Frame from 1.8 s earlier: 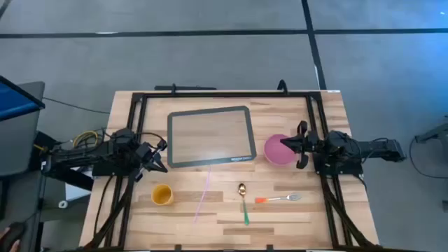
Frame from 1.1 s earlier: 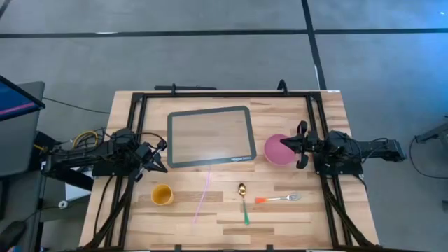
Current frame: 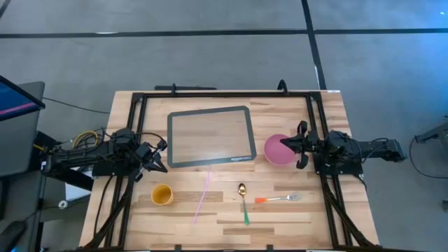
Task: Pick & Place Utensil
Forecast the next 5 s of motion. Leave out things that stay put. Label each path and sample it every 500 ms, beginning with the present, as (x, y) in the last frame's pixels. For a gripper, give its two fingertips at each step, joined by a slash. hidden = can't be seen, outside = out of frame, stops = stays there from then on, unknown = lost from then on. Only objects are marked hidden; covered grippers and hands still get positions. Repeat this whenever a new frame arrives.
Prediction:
robot's left gripper: (167, 172)/(167, 172) (167, 172)/(167, 172) (167, 172)/(167, 172) (168, 171)/(167, 171) (168, 166)/(168, 167) (177, 150)/(176, 152) (184, 136)/(184, 143) (194, 133)/(194, 140) stops
robot's right gripper: (280, 140)/(280, 140) (280, 140)/(280, 140) (280, 140)/(280, 140) (281, 140)/(281, 140) (285, 133)/(285, 133) (283, 133)/(283, 131) (280, 136)/(281, 127) (268, 152)/(270, 144) (265, 162)/(268, 154) (266, 163)/(268, 157) (267, 161)/(267, 161)

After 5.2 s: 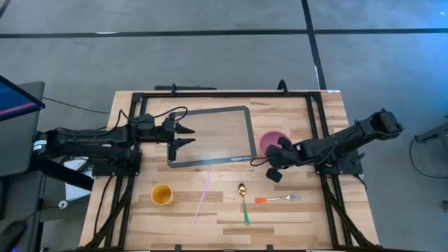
pink bowl: (276, 146) (261, 143) (237, 145) (225, 143) (216, 141) (217, 141) (216, 141) (216, 141) (214, 142) stops
robot's right gripper: (266, 161)/(267, 161) (254, 160)/(254, 160) (236, 162)/(236, 162) (219, 159)/(219, 159) (214, 157)/(214, 157) (213, 159)/(213, 158) (213, 158)/(213, 157) (212, 160)/(212, 158) (212, 162)/(212, 155) (209, 162)/(209, 152) (208, 161)/(208, 151)

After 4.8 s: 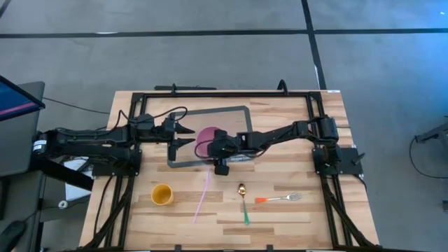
robot's right gripper: (208, 162)/(208, 152) (206, 158)/(206, 149) (215, 156)/(215, 147) (234, 156)/(234, 146) (257, 173)/(257, 164) (272, 196)/(271, 188) (279, 203)/(279, 197) (285, 202)/(284, 197) stops

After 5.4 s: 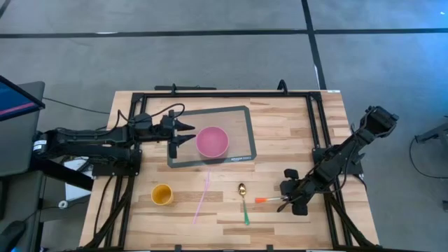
orange-handled fork: (278, 199) (278, 199) (278, 199) (277, 199) (273, 199) (261, 195) (246, 178) (231, 152) (228, 146) stops
robot's left gripper: (195, 128)/(195, 135) (195, 128)/(195, 135) (195, 128)/(195, 135) (195, 128)/(196, 135) (195, 128)/(196, 135) (195, 128)/(196, 135) (195, 128)/(196, 135) (202, 140)/(201, 147) (215, 140)/(214, 147) (226, 142)/(225, 149) (226, 143)/(226, 146)
robot's right gripper: (283, 201)/(282, 196) (283, 200)/(282, 195) (283, 198)/(281, 194) (279, 201)/(277, 197) (276, 198)/(275, 197) (259, 196)/(259, 196) (242, 180)/(242, 180) (227, 152)/(227, 152) (227, 147)/(227, 147) stops

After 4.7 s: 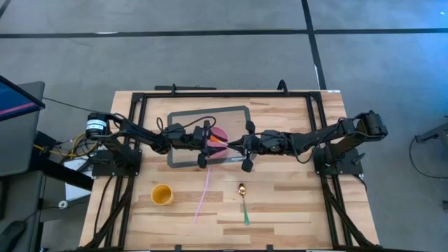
orange-handled fork: (227, 146) (227, 146) (226, 146) (221, 144) (213, 138) (205, 136) (204, 138) (209, 141) stops
robot's left gripper: (227, 142)/(226, 149) (226, 144)/(226, 145) (226, 146)/(226, 147) (221, 144)/(221, 145) (213, 136)/(213, 137) (205, 135)/(206, 136) (205, 137)/(205, 138) (208, 140)/(208, 141) (207, 141)/(208, 142) (207, 141)/(208, 144) (206, 140)/(208, 146)
robot's right gripper: (227, 145)/(227, 145) (227, 146)/(227, 145) (228, 150)/(229, 145) (229, 152)/(231, 141) (230, 153)/(232, 141) (231, 153)/(233, 142) (222, 153)/(224, 142) (218, 149)/(221, 139) stops

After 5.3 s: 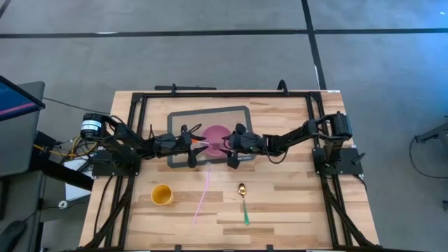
gold spoon with green handle: (244, 204) (244, 204) (244, 204) (244, 204) (244, 204) (244, 203) (244, 202) (245, 197) (242, 182) (238, 167) (235, 155)
robot's right gripper: (218, 149)/(221, 139) (217, 148)/(219, 138) (221, 153)/(222, 142) (235, 198)/(234, 186) (244, 214)/(246, 204) (242, 205)/(246, 196) (242, 197)/(246, 190) (245, 190)/(247, 188) (245, 184)/(245, 183) (243, 174)/(243, 174) (228, 153)/(228, 153)

